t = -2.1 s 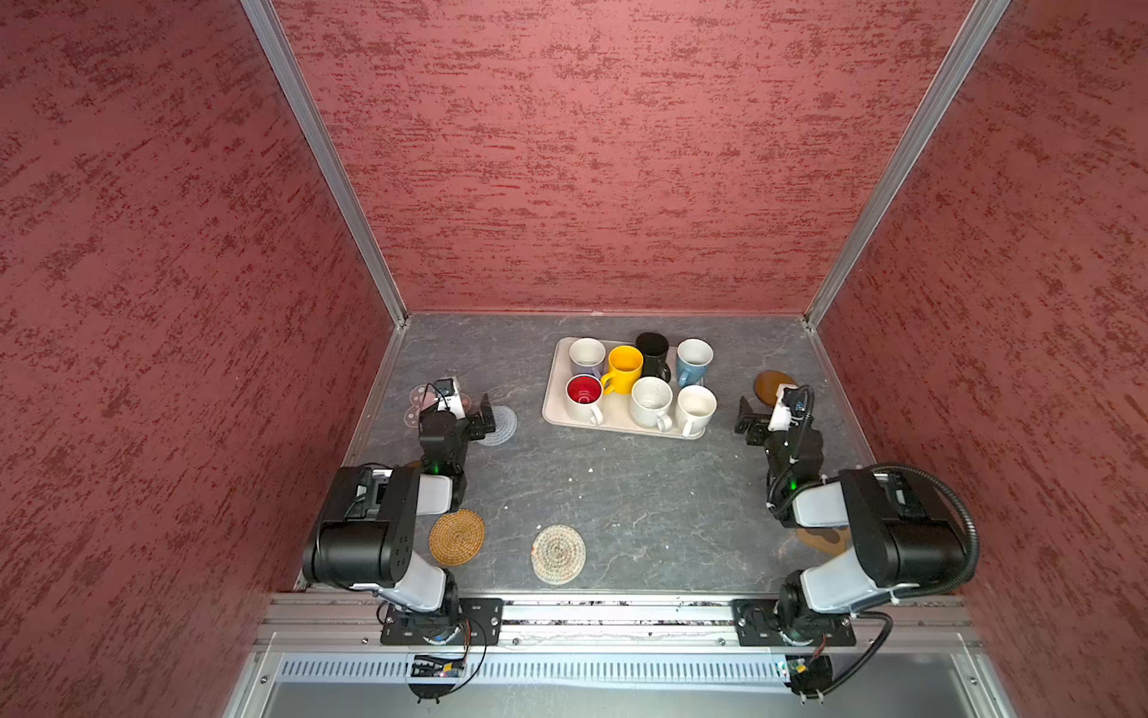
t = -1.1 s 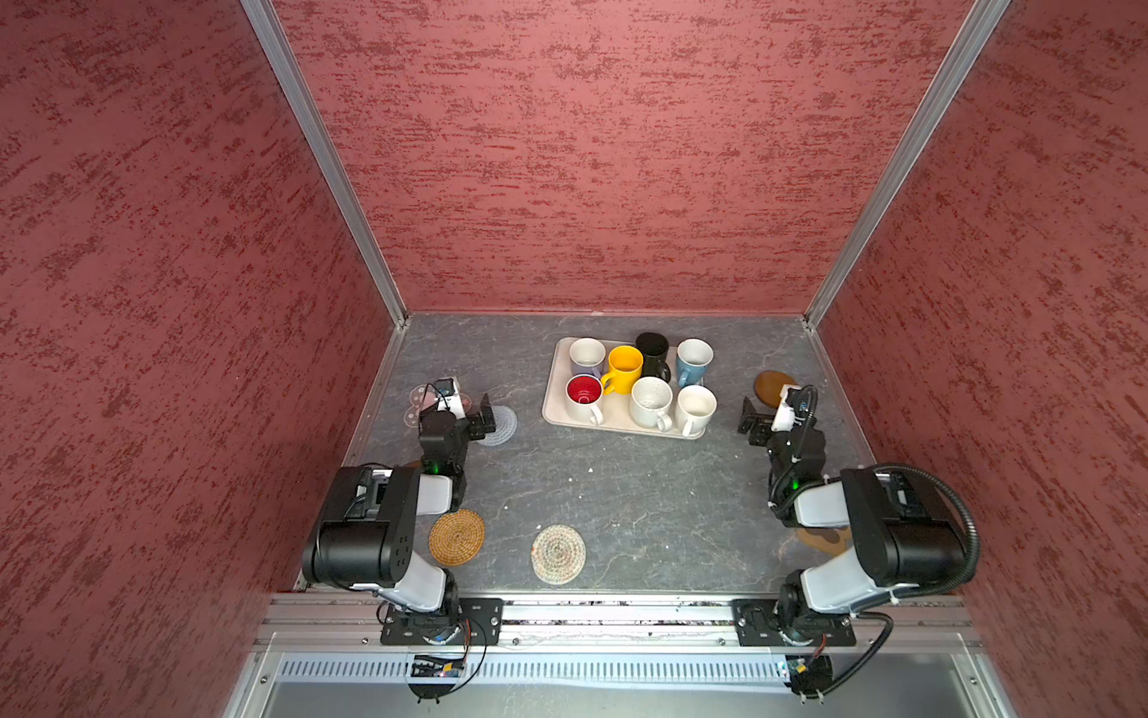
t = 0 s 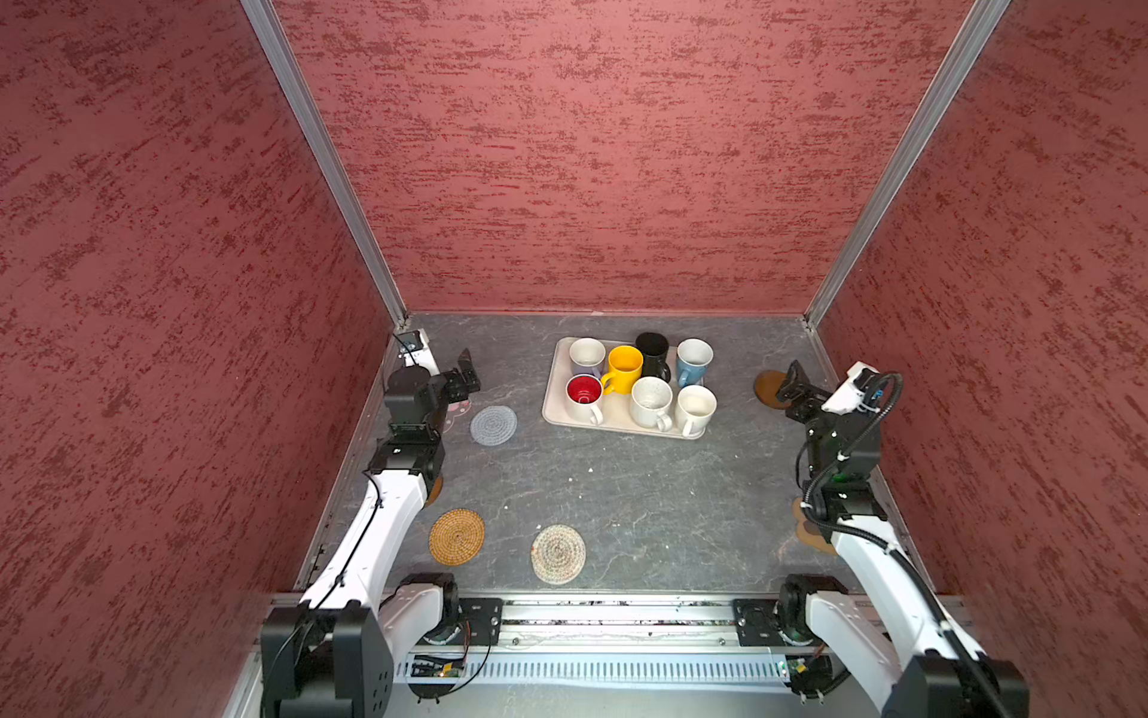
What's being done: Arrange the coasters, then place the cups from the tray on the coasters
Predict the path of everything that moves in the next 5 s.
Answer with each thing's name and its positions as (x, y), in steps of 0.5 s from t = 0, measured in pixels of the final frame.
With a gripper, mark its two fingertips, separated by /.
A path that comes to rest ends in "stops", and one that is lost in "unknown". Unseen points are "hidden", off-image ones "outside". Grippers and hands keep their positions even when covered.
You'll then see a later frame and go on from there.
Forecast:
robot's left gripper: (420, 362)/(468, 352) (467, 397)/(516, 392) (554, 400)/(599, 406) (585, 390)/(625, 392) (582, 403)/(620, 402) (583, 403)/(620, 402) (581, 404)/(618, 403) (579, 401)/(616, 400) (576, 401)/(613, 398) (569, 402)/(605, 398) (567, 404)/(603, 399)
robot's right gripper: (795, 363)/(839, 382) (767, 387)/(806, 406) (778, 412)/(813, 442) (807, 447)/(833, 488) (807, 469)/(829, 510) (805, 463)/(827, 505) (781, 455)/(807, 494) (812, 448)/(838, 490) (835, 464)/(860, 506) (830, 477)/(857, 521) (818, 486)/(844, 528)

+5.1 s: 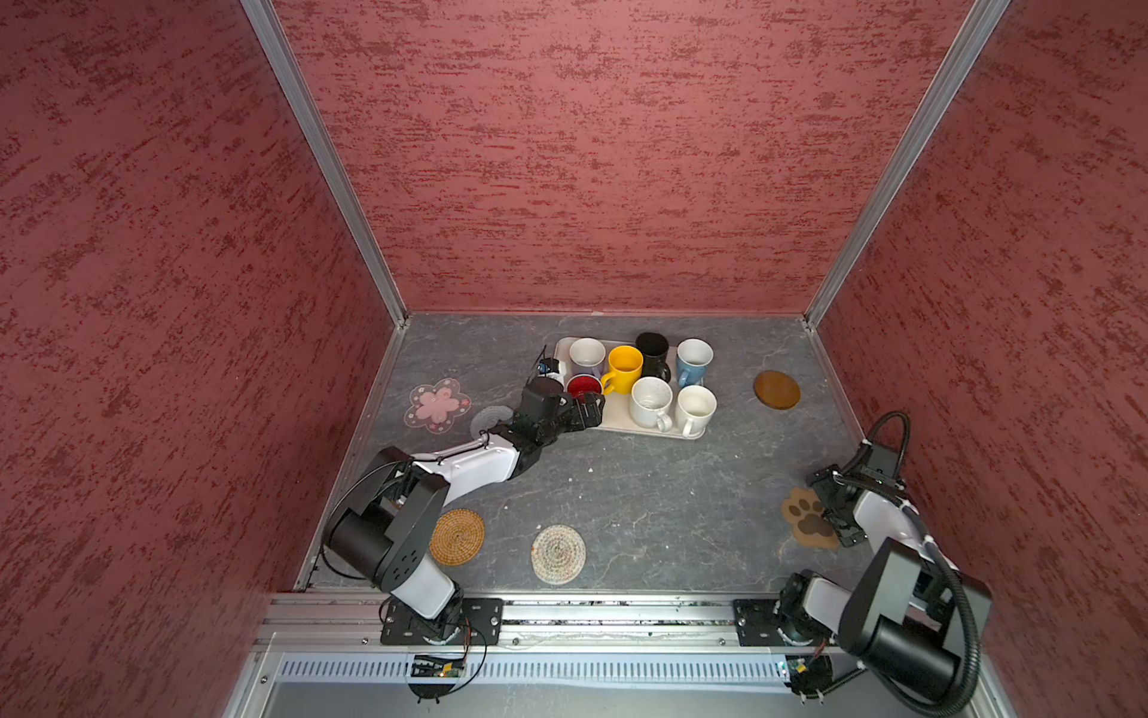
paw-shaped cork coaster: (813, 517) (781, 507) (747, 497) (735, 493) stops
robot's left gripper: (567, 404)/(603, 399) (567, 404)/(602, 398) (564, 402)/(600, 397) (564, 402)/(600, 396) (569, 383)/(611, 383) (581, 353)/(625, 359) (581, 336)/(621, 338) (578, 347)/(617, 348) (581, 350)/(618, 350) stops
robot's right gripper: (814, 484)/(840, 526) (775, 476)/(804, 514) (737, 472)/(768, 504) (731, 462)/(765, 494) (754, 406)/(793, 431) (762, 364)/(799, 384) (753, 345)/(790, 356) (752, 361)/(779, 364) (759, 373)/(789, 377) (761, 386)/(795, 391) (765, 402)/(800, 408)

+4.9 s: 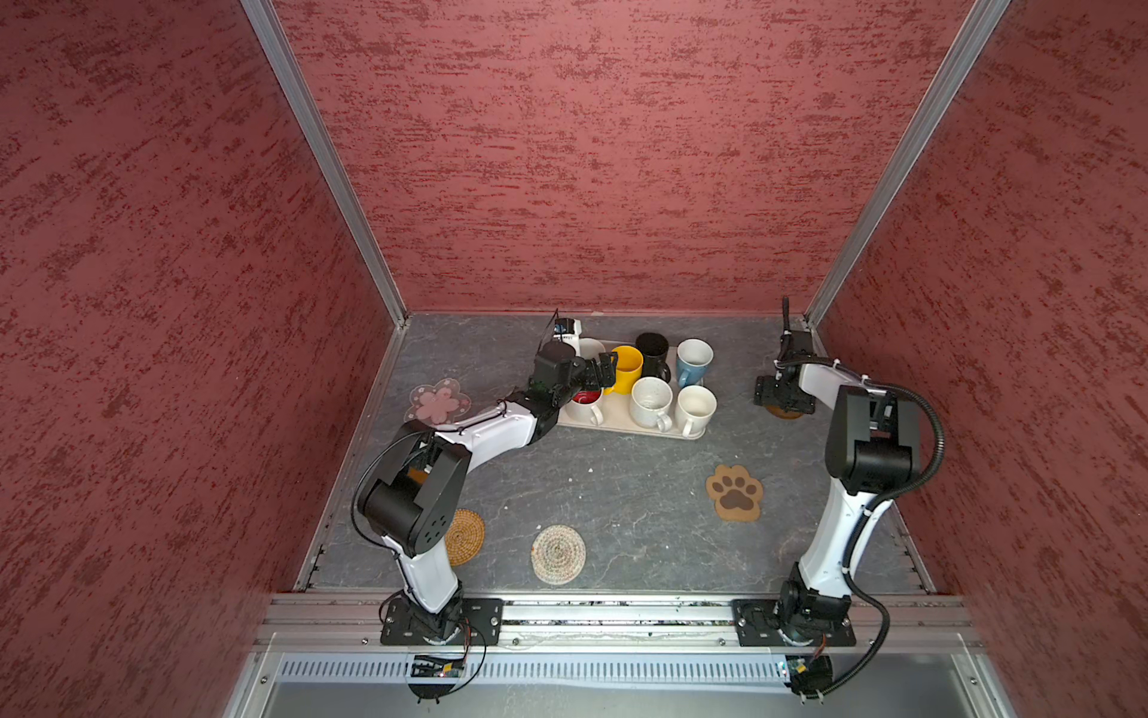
round brown wooden coaster: (784, 398) (784, 398) (784, 398) (785, 400) (786, 402) (786, 402) (786, 402) (786, 402) (786, 412) (787, 423) (798, 447)
robot's right gripper: (764, 400)/(799, 406) (768, 373)/(807, 382) (763, 371)/(794, 377) (767, 378)/(799, 385) (770, 385)/(799, 392) (770, 378)/(798, 384) (772, 381)/(798, 386) (774, 378)/(799, 383) (772, 378)/(798, 383) (775, 399)/(802, 404) (781, 422)/(810, 426)

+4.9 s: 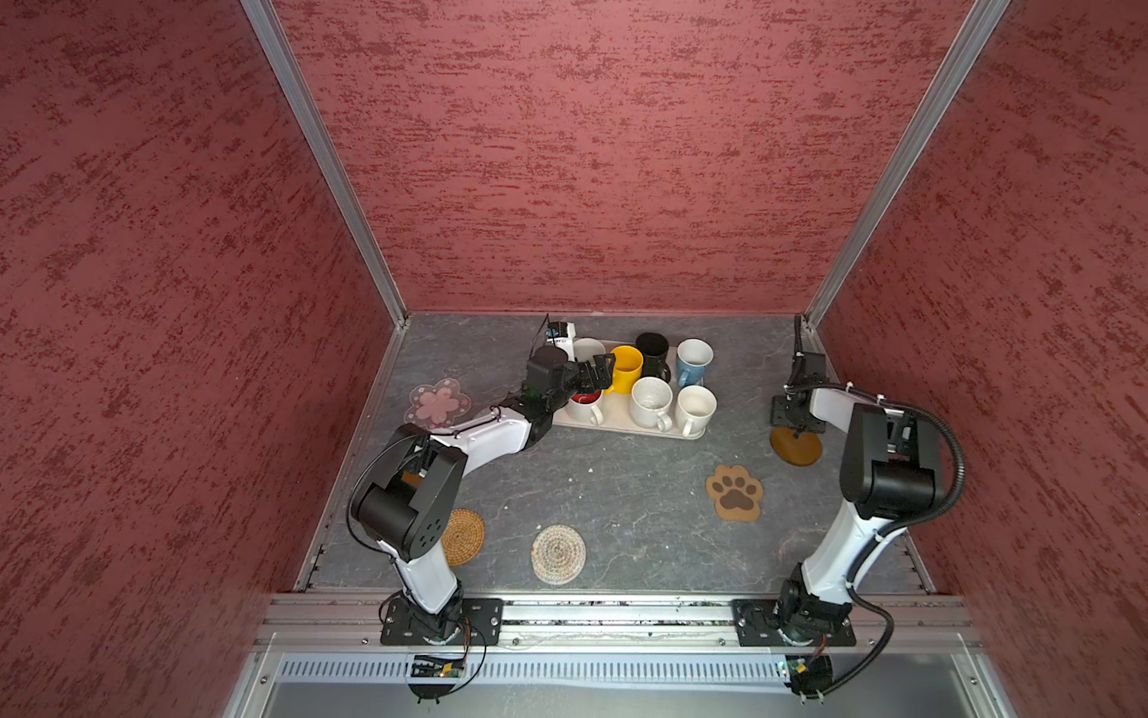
round brown wooden coaster: (796, 445) (805, 460) (807, 462) (807, 460) (807, 460) (805, 462) (796, 474) (789, 481) (789, 481) (789, 481) hidden
robot's left gripper: (578, 359)/(613, 356) (579, 360)/(614, 357) (576, 360)/(610, 356) (576, 360)/(610, 356) (579, 361)/(613, 357) (579, 362)/(613, 358) (579, 361)/(613, 357) (579, 363)/(613, 359) (581, 363)/(619, 363) (567, 410)/(610, 411) (548, 482)/(572, 484)
robot's right gripper: (780, 419)/(809, 424) (782, 438)/(809, 444) (775, 451)/(803, 462) (798, 414)/(822, 427) (802, 425)/(825, 438) (799, 432)/(822, 445) (790, 445)/(813, 457) (787, 452)/(814, 467) (755, 382)/(784, 393) (706, 367)/(732, 373) (695, 382)/(716, 389)

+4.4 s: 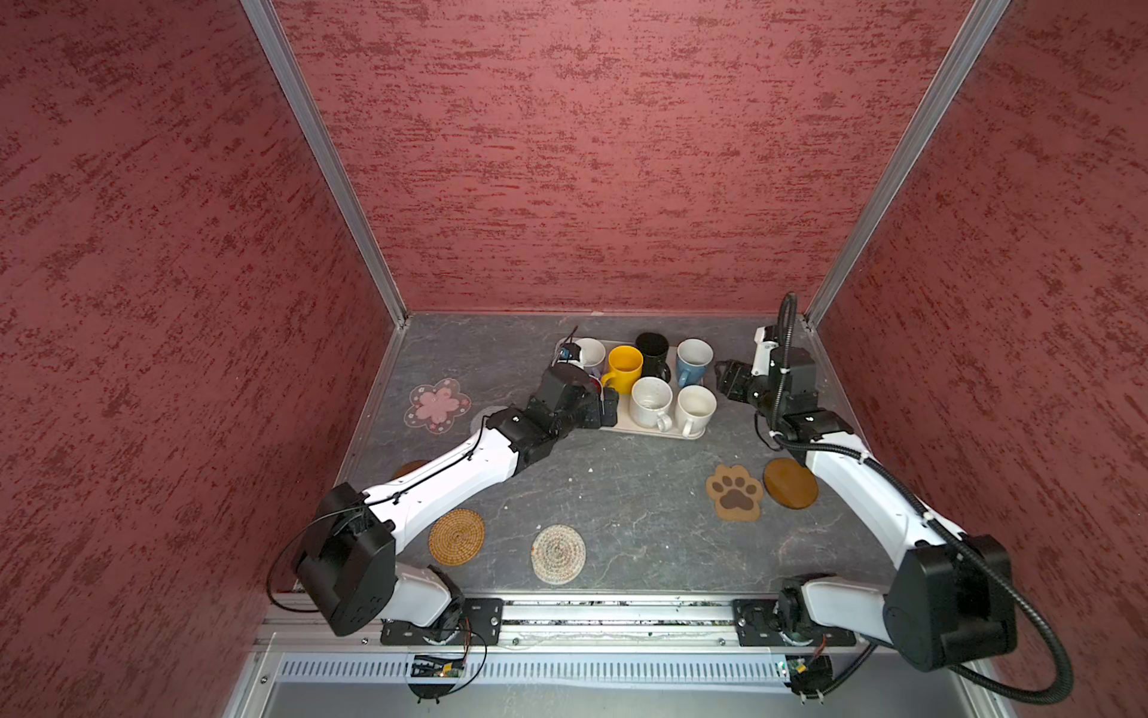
cream woven coaster: (558, 555) (558, 555) (558, 555) (558, 555) (559, 555) (560, 555) (603, 530) (649, 492) (657, 481) (671, 490) (673, 492)
robot's left gripper: (573, 394)/(616, 395) (550, 472)/(575, 473) (539, 513)/(562, 514) (544, 530)/(563, 531) (553, 543)/(567, 545) (557, 551)/(570, 553) (598, 526)/(611, 528) (644, 487)/(656, 490) (654, 478)/(666, 481) (668, 487)/(679, 491) (669, 488)/(686, 494)
robot's right gripper: (715, 364)/(742, 371) (696, 380)/(717, 386) (694, 378)/(722, 387) (696, 378)/(723, 387) (697, 377)/(723, 387) (697, 376)/(723, 386) (702, 374)/(728, 384) (735, 383)/(760, 401) (744, 391)/(769, 414) stops

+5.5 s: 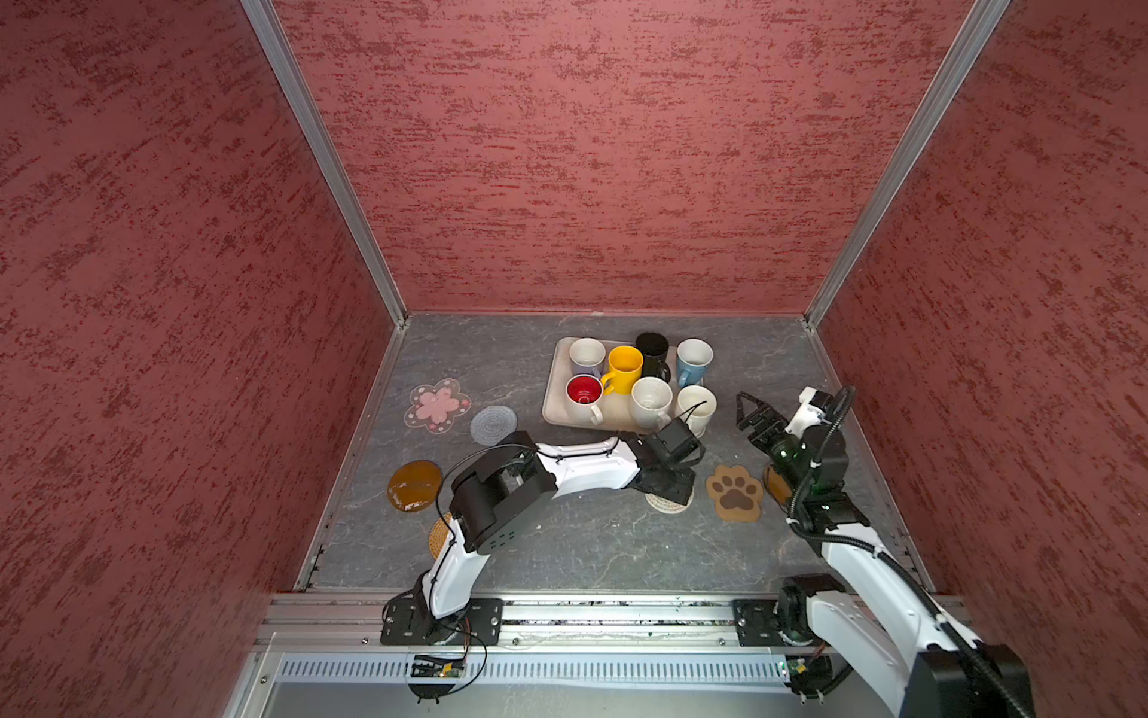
orange rattan coaster: (457, 537) (457, 537) (457, 537) (457, 537) (457, 537) (457, 537) (457, 537) (457, 537) (469, 530) (508, 510) (555, 488)
robot's left gripper: (665, 484)/(690, 493) (643, 447)/(677, 459) (558, 446)/(605, 453) (475, 489)/(524, 475) (426, 532)/(472, 500) (438, 533)/(465, 510) (455, 535)/(469, 524) (460, 534)/(473, 523) (469, 529)/(482, 519) (514, 508)/(527, 500) (564, 483)/(576, 477)
robot's right gripper: (739, 394)/(764, 413) (718, 374)/(745, 382) (645, 380)/(677, 379) (601, 365)/(631, 362) (581, 352)/(608, 348) (586, 353)/(612, 350) (592, 351)/(618, 349) (596, 348)/(621, 346) (599, 346)/(624, 345) (604, 351)/(628, 352) (634, 358)/(659, 361)

